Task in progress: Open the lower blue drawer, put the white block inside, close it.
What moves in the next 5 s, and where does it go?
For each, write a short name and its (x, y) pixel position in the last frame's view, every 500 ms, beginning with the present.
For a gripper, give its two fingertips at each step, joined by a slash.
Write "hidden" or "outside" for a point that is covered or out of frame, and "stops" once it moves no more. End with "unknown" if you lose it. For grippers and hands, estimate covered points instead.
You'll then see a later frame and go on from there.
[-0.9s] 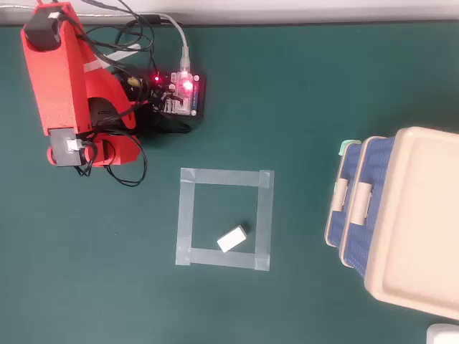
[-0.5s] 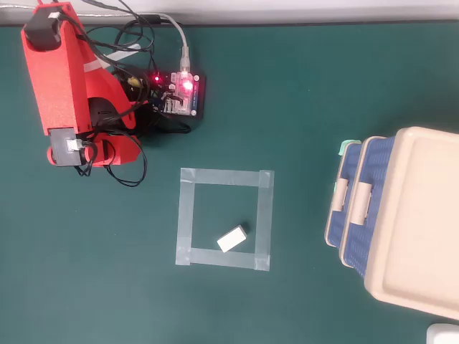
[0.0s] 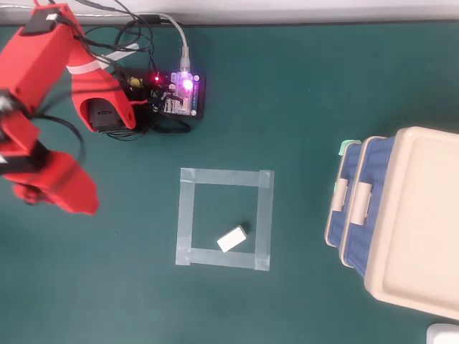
white block: (232, 239) (232, 239) (232, 239) (232, 239) (232, 239) (232, 239) (232, 239) (232, 239) (231, 235) (225, 234) (237, 227)
blue drawer with beige handle: (380, 204) (380, 204) (380, 204) (380, 204) (347, 196) (323, 190) stops
gripper: (75, 212)/(101, 217) (228, 189)/(242, 187) (308, 202)/(316, 202) (343, 188)/(350, 189) (327, 184)/(329, 184) (272, 173)/(279, 176) (211, 226)/(226, 243) (223, 239)/(237, 255) (227, 230)/(240, 244) (216, 231)/(221, 236) (303, 198)/(310, 203)

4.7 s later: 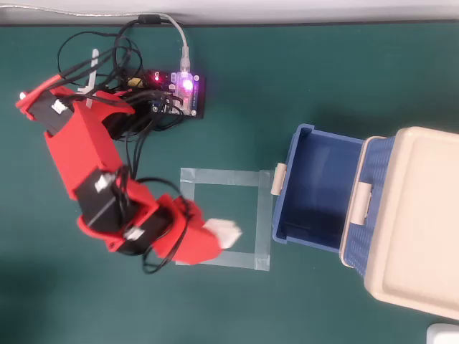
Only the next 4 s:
white block: (221, 234) (248, 222) (275, 210) (296, 201) hidden hidden hidden hidden hidden
blue drawer with beige handle: (323, 190) (323, 190) (323, 190) (327, 192) (346, 196) (365, 201) (380, 204) stops
gripper: (227, 228)/(232, 234) (304, 192)/(311, 197) (240, 170)/(263, 181) (240, 187)/(263, 182) (302, 185)/(325, 184) (256, 211)/(280, 217) (84, 222)/(108, 223) (110, 149)/(131, 149) (112, 147)/(132, 146)

